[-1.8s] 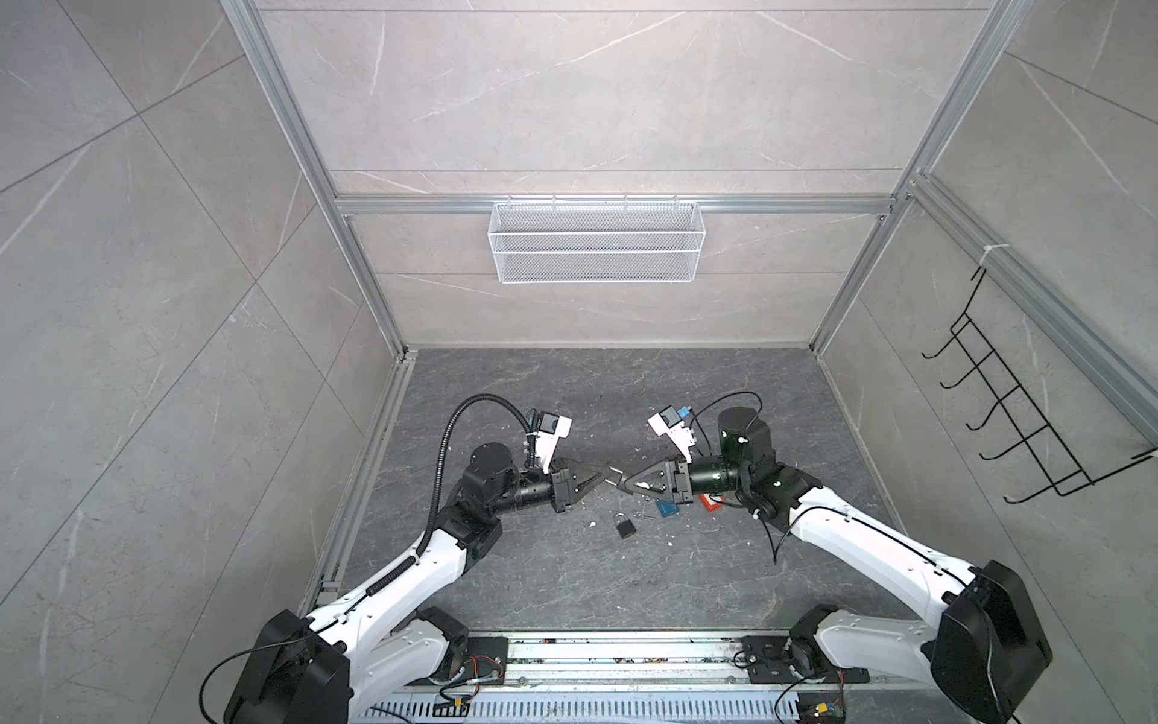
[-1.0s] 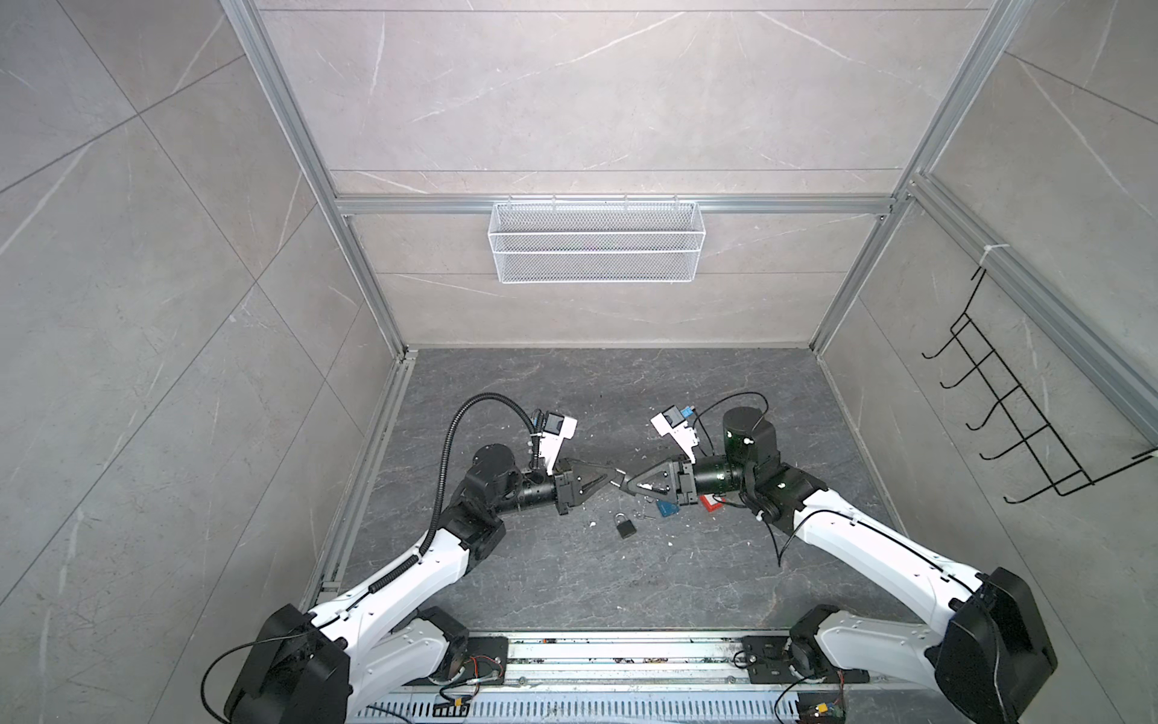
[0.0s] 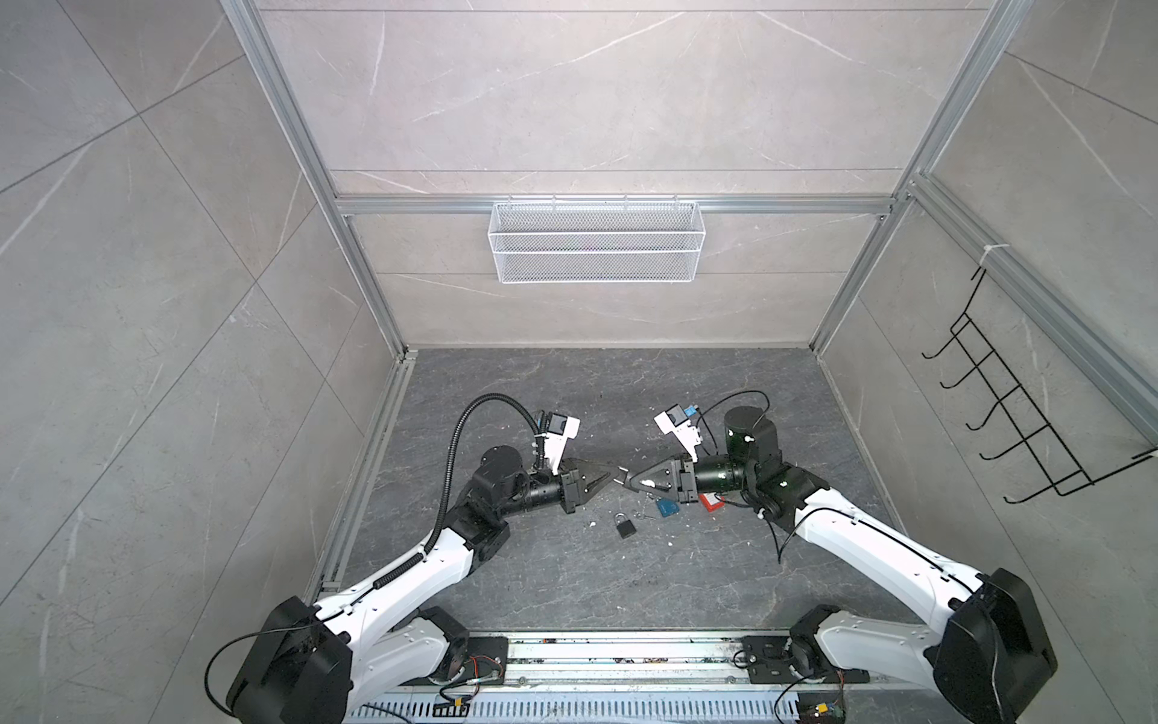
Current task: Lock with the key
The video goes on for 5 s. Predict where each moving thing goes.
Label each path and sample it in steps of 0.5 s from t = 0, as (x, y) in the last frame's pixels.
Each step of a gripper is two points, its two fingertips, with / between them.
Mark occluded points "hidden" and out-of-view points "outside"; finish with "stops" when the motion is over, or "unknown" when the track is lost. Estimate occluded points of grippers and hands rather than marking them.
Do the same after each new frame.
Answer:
right gripper: (630, 480)/(630, 483) (630, 471)/(630, 474) stops

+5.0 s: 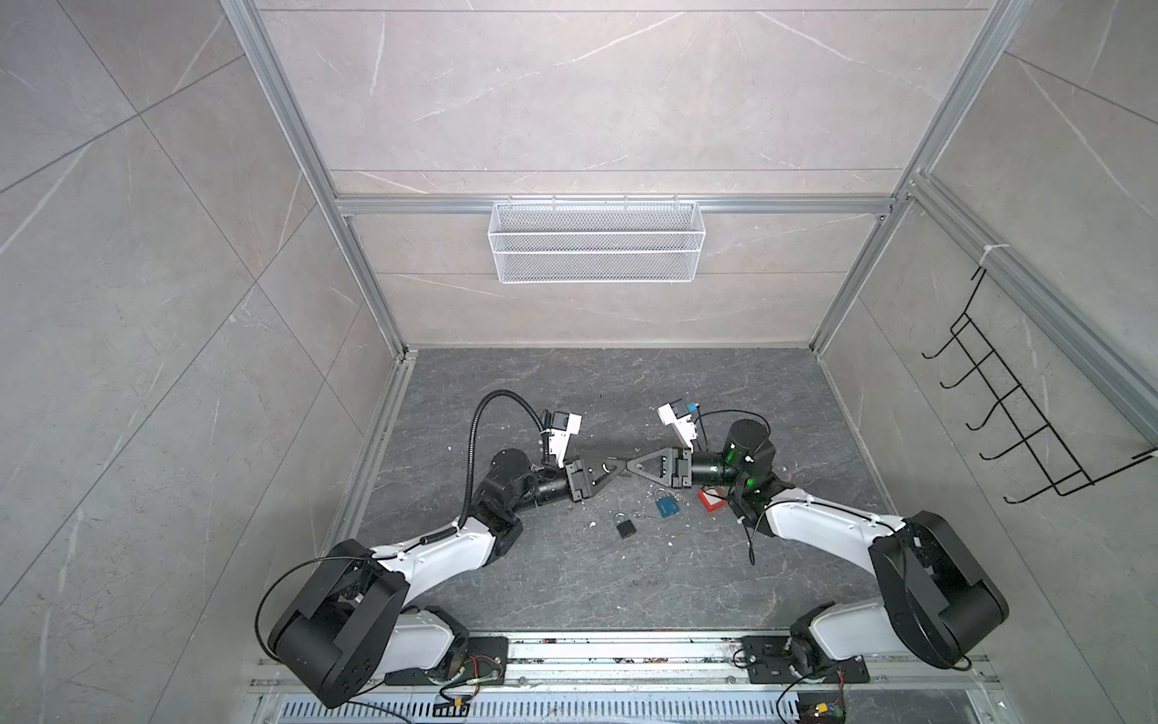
black padlock: (617, 465) (618, 464) (619, 463) (619, 463) (619, 463) (621, 471) (624, 472) (622, 463) (612, 456) (593, 485) (584, 512)
small silver key: (628, 465) (632, 466) (635, 467) (635, 467) (635, 467) (637, 474) (642, 476) (646, 467) (655, 471) stops
left gripper: (613, 463)/(617, 469) (613, 462)/(617, 468) (613, 462)/(617, 467) (613, 462)/(617, 467) (613, 462)/(617, 467) (615, 469)/(617, 474) (619, 471)/(621, 476) (619, 462)/(621, 469) (608, 453)/(608, 460) (593, 480)/(589, 488) (587, 510)/(581, 513)
right gripper: (628, 463)/(628, 467) (632, 464)/(632, 468) (635, 465)/(635, 469) (635, 465)/(635, 469) (635, 465)/(635, 469) (639, 472)/(639, 476) (644, 472)/(644, 478) stops

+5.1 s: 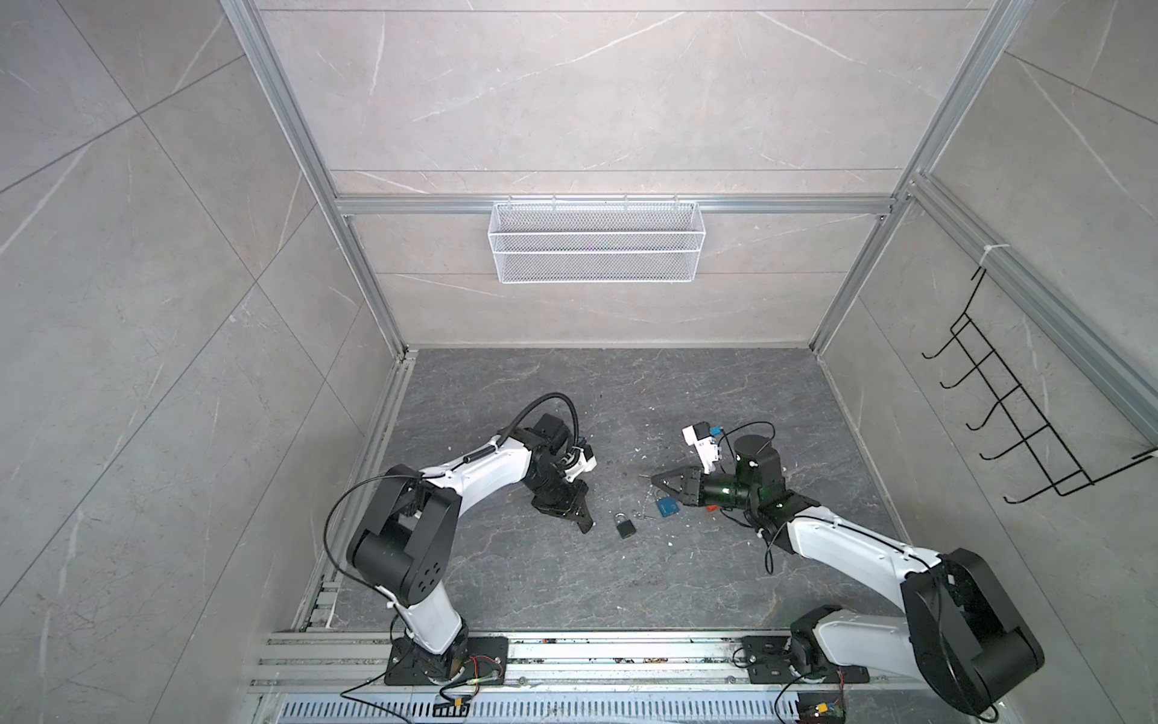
small silver key: (650, 478) (648, 480) (646, 481) (623, 499) (596, 504) (586, 506) stops
left gripper: (586, 516)/(579, 518) (581, 521)/(574, 523) (583, 483)/(574, 489) (571, 462)/(564, 478) (553, 464)/(548, 486) (554, 468)/(547, 492) (563, 473)/(552, 498) (563, 475)/(553, 500) (534, 454)/(537, 481) (494, 459)/(498, 485) (474, 463)/(480, 489)
right gripper: (651, 476)/(651, 481) (650, 478)/(650, 483) (648, 481)/(648, 485) (623, 497)/(624, 501) (596, 502)/(598, 508) (586, 504)/(588, 511) (587, 501)/(589, 513) (596, 495)/(598, 515) (637, 454)/(644, 481) (665, 440)/(673, 473) (680, 440)/(688, 476)

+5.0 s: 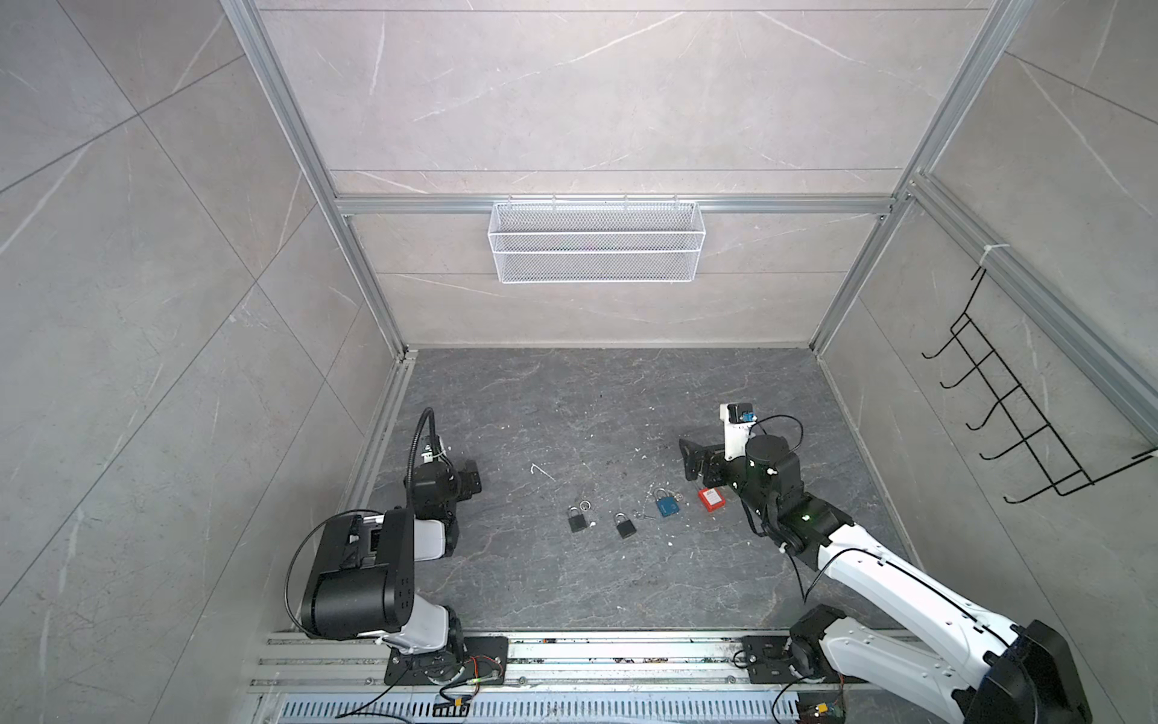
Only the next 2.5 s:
right gripper: (680, 440)/(688, 476) (724, 434)/(717, 467) (764, 440)/(755, 467) (743, 436)/(738, 467) (731, 438)/(727, 471) (731, 438)/(727, 471)

